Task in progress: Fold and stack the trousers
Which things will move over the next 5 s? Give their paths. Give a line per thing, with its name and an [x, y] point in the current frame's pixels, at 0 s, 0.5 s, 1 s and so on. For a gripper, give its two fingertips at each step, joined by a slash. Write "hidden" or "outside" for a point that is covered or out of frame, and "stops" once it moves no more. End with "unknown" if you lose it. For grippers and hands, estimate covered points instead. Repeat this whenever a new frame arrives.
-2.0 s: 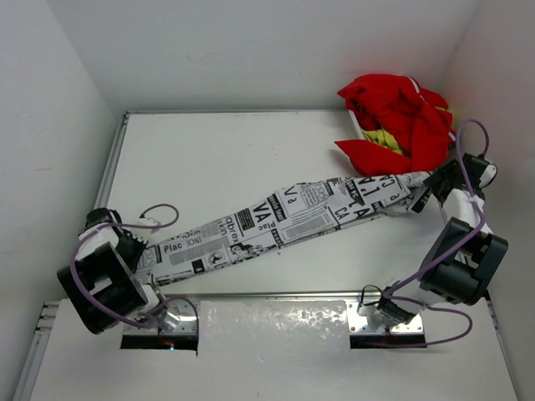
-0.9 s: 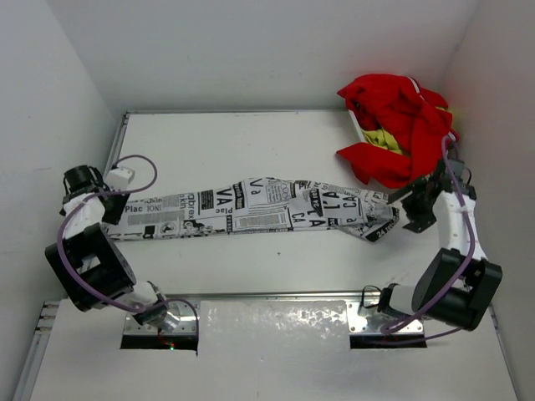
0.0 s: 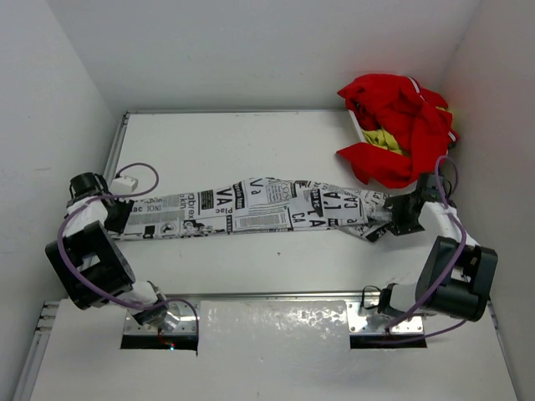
newspaper-print trousers: [261, 210] [273, 206] [273, 202] [267, 200] [267, 202] [262, 213] [265, 229] [267, 229] [257, 224] stops
robot's left gripper: [113, 226]/[122, 228] [118, 240]/[125, 242] [106, 233]/[114, 236] [88, 212]/[99, 211] [92, 235]/[115, 226] [100, 233]/[101, 233] [94, 247]/[95, 247] [92, 239]/[93, 239] [98, 246]/[98, 246] stops
robot's right gripper: [385, 209]/[389, 225] [383, 166]/[383, 166] [374, 152]/[374, 152] [376, 147]/[376, 147] [376, 153]/[376, 153] [382, 167]/[382, 167] [384, 194]/[384, 194] [375, 163]/[375, 163] [382, 178]/[382, 178] [384, 236]/[387, 237] [397, 220]/[405, 223]

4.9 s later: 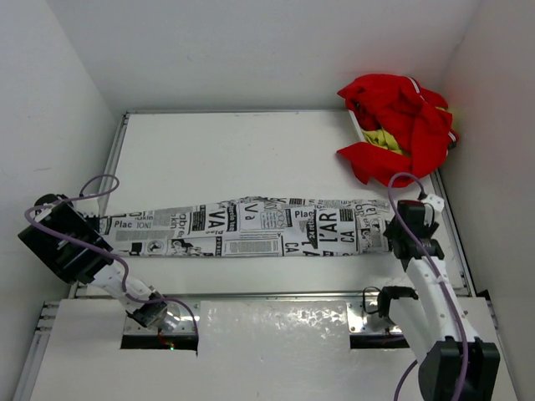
newspaper-print trousers: [255, 228] [255, 228] [255, 226] [267, 224] [270, 224] [261, 223] [240, 222] [261, 221] [271, 221] [279, 224] [280, 224]
robot's left gripper: [98, 248]/[98, 248] [98, 247]/[99, 247] [75, 243]/[87, 241] [89, 247]/[105, 240] [102, 242]/[116, 237] [98, 240]/[98, 240] [72, 195]/[72, 195] [180, 165]/[180, 165] [242, 185]/[242, 185] [272, 198]/[283, 209] [217, 157]/[229, 165]
robot's right gripper: [396, 229]/[411, 238] [357, 223]/[357, 223] [362, 218]/[362, 218] [381, 217]/[381, 217] [383, 217]/[383, 217] [377, 217]/[377, 217] [380, 205]/[387, 206] [360, 221]/[366, 223] [358, 217]/[363, 220] stops

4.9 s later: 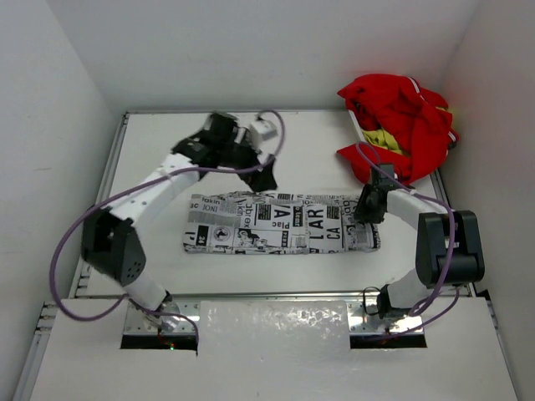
newspaper-print trousers: [280, 224] [280, 224] [267, 217] [248, 202] [253, 190] [271, 196] [279, 206] [281, 215] [280, 216] [279, 215] [285, 203]
robot's left gripper: [258, 166]/[273, 184] [181, 216]/[200, 220] [196, 222]/[198, 223] [172, 175]/[172, 175] [232, 163]/[232, 164] [285, 176]/[285, 176] [294, 195]/[299, 201] [286, 165]/[292, 179] [242, 177]/[256, 184] [247, 187]/[254, 191] [249, 189]/[251, 190]
robot's right gripper: [357, 216]/[365, 219] [360, 215]/[372, 218] [363, 226]/[376, 229] [332, 224]/[344, 226] [316, 209]/[327, 210] [318, 211]/[329, 213] [321, 203]/[332, 207] [350, 185]/[362, 189] [328, 226]/[341, 233] [325, 220]/[325, 221] [327, 183]/[327, 183]

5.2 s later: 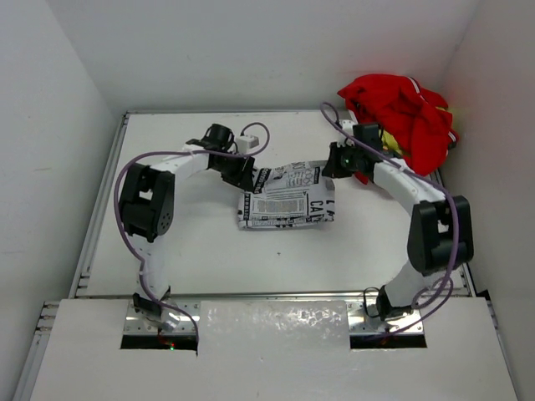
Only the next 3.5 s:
newspaper-print trousers: [288, 197] [282, 194] [280, 193] stops
robot's left gripper: [244, 186]/[250, 189] [230, 180]/[241, 184] [229, 149]/[236, 152] [243, 176]/[244, 176] [230, 172]/[232, 172] [195, 130]/[202, 131] [176, 155]/[185, 157] [173, 167]/[183, 168]
robot's right gripper: [326, 172]/[326, 172] [328, 170]/[337, 170] [334, 165]/[340, 164] [314, 208]/[314, 208] [314, 201]/[314, 201] [338, 163]/[355, 168] [348, 185]/[368, 190] [353, 193]/[375, 198]

